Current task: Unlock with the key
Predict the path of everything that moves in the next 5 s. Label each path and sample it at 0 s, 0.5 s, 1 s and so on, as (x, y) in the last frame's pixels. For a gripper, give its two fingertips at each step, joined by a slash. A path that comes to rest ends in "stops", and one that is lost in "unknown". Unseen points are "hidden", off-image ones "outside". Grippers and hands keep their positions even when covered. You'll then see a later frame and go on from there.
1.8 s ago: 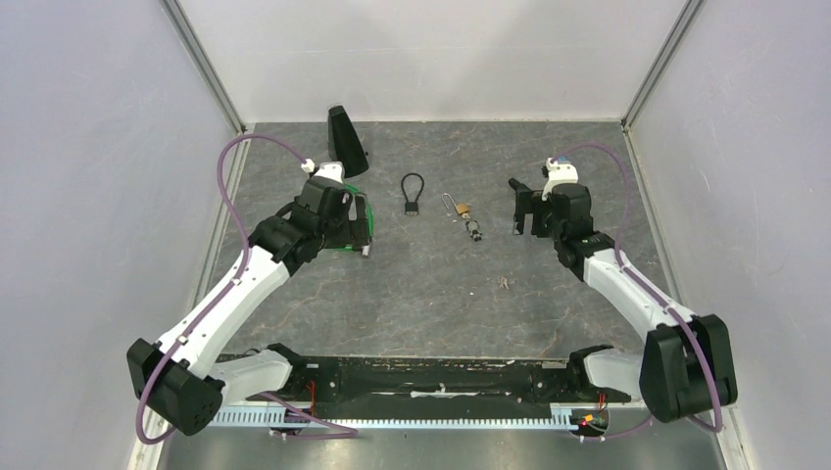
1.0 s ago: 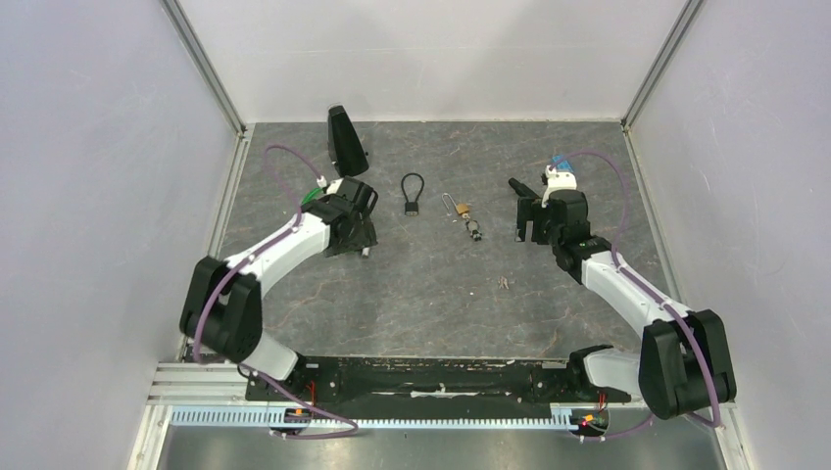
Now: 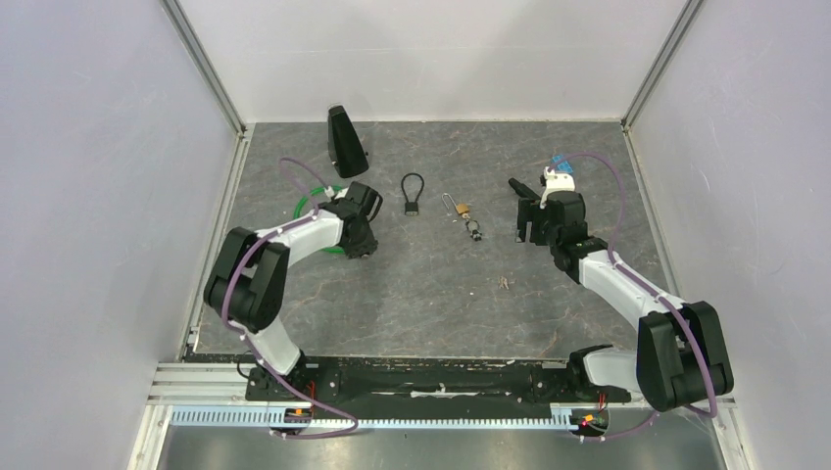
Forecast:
green cable lock: (334, 219) (347, 247) stops
small silver keys on a ring: (519, 239) (525, 243) hidden hidden hidden (519, 265) (522, 264) hidden hidden (444, 243) (434, 250)
robot's left gripper: (361, 255)/(370, 252) (383, 281)/(391, 278) (377, 286)/(400, 274) (358, 274)/(383, 261) (351, 271)/(377, 259) (330, 248)/(358, 240) (321, 249)/(350, 242) (334, 255)/(361, 249) (372, 259)/(394, 250) (394, 260)/(410, 245) (403, 259)/(414, 241)
robot's right gripper: (521, 225)/(552, 225) (529, 236)/(546, 237) (534, 224)/(549, 226) (536, 223)/(539, 224) (523, 256)/(524, 256) (516, 256)/(533, 255) (520, 253)/(531, 253) (525, 250)/(525, 250) (502, 235)/(502, 235) (458, 234)/(459, 234) (436, 246)/(436, 245)

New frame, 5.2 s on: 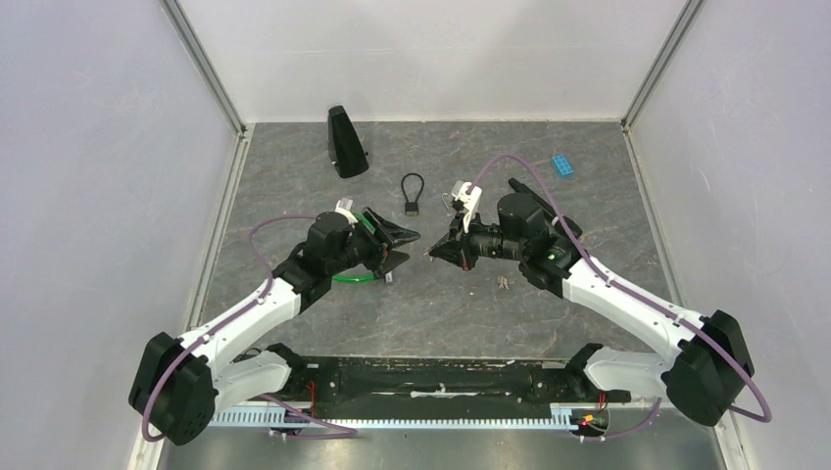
small silver keys on a ring: (427, 254) (423, 255) (420, 258) (404, 248) (394, 241) stops
robot's left gripper: (408, 254)/(418, 234) (418, 250)/(424, 236) (422, 243)/(422, 243) (406, 228)/(406, 228) (390, 216)/(390, 216) (391, 213)/(391, 213) (391, 213)/(391, 213) (393, 214)/(393, 214) (392, 218)/(392, 218) (390, 212)/(390, 212) (392, 209)/(392, 209)
robot's right gripper: (431, 250)/(431, 250) (425, 253)/(425, 252) (424, 256)/(424, 255) (421, 270)/(431, 250) (409, 258)/(419, 239) (397, 244)/(401, 236) (392, 238)/(394, 234) (392, 238)/(392, 237) (388, 242)/(393, 231) (399, 233)/(407, 220) (401, 232)/(406, 222)

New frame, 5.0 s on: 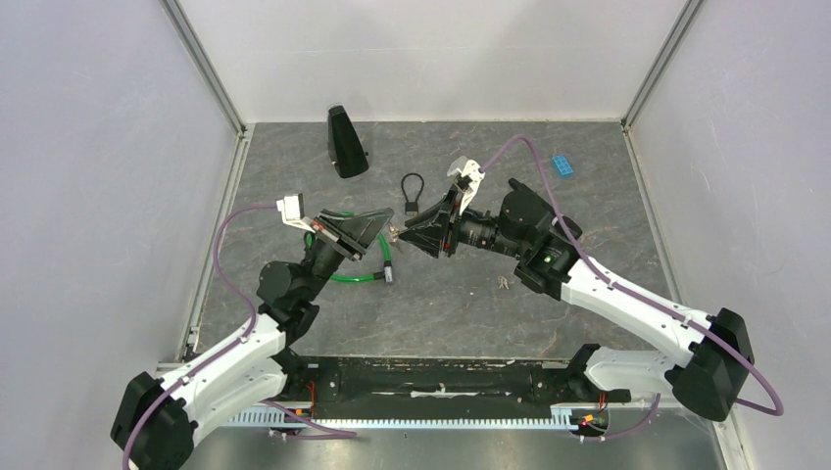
small silver keys on a ring: (395, 235) (397, 233) (397, 234) (398, 234) (399, 236) (405, 242) (425, 243) (437, 268) (440, 274) stops
robot's left gripper: (391, 209)/(391, 209) (395, 208)/(395, 208) (397, 210)/(397, 210) (399, 212)/(399, 212) (400, 213)/(400, 213) (394, 214)/(395, 215) (366, 230)/(380, 223) (357, 280)/(384, 272) (378, 269)/(403, 265) (378, 269)/(397, 267) (384, 272)/(401, 268)
robot's right gripper: (400, 232)/(406, 222) (399, 234)/(402, 227) (399, 235)/(401, 229) (399, 233)/(400, 230) (400, 236)/(401, 235) (402, 237)/(402, 237) (425, 240)/(425, 239) (439, 270)/(440, 269) (443, 278)/(443, 278) stops

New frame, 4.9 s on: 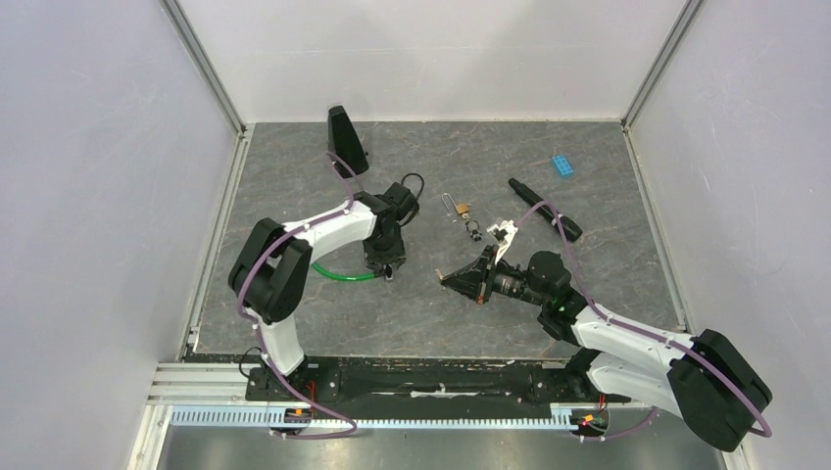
green cable lock: (352, 248) (358, 253) (358, 253) (358, 255) (361, 262) (365, 265) stops
small silver keys on a ring: (440, 275) (440, 275) (440, 275) (438, 280) (431, 286) (424, 289) (421, 289) (421, 286) stops
robot's left gripper: (380, 271)/(397, 268) (386, 262)/(406, 257) (390, 271)/(404, 268) (396, 271)/(401, 270) (399, 258)/(403, 255) (403, 261)/(407, 258) stops
robot's right gripper: (442, 280)/(442, 279) (442, 280)/(442, 280) (442, 280)/(443, 279) (442, 282)/(442, 282) (434, 293)/(434, 293) (426, 291)/(427, 291) (423, 291)/(423, 291) stops

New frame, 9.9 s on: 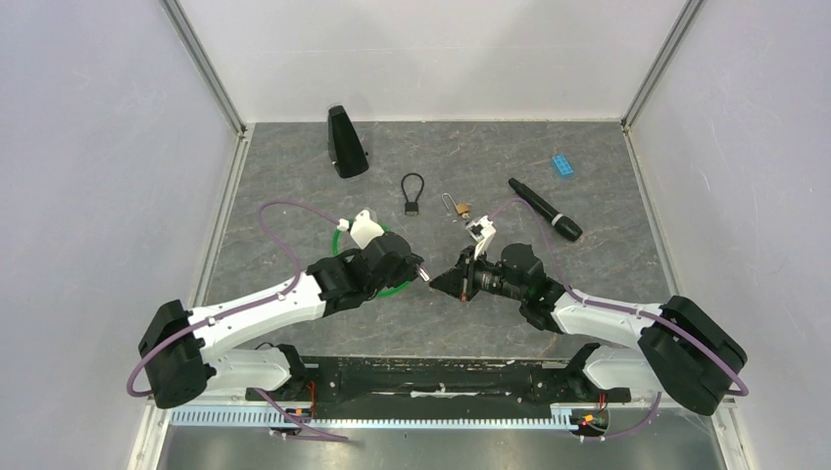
green cable lock: (374, 258) (398, 238) (421, 218) (412, 221) (400, 225) (387, 232) (394, 228) (398, 225) (392, 228) (386, 230) (383, 231)
robot's left gripper: (417, 263)/(420, 261) (415, 252)/(418, 250) (431, 239)/(433, 238) (419, 245)/(429, 242) (414, 251)/(429, 248) (407, 256)/(419, 253) (412, 253)/(412, 253) (416, 250)/(416, 249) (415, 259)/(415, 259) (403, 254)/(404, 253) (404, 244)/(404, 244)
robot's right gripper: (432, 280)/(432, 280) (425, 275)/(426, 274) (426, 269)/(426, 269) (419, 273)/(419, 272) (417, 277)/(418, 277) (420, 273)/(421, 273) (420, 271)/(421, 271) (424, 269)/(424, 269) (429, 256)/(437, 252) (431, 275)/(450, 246) (422, 299)/(433, 265)

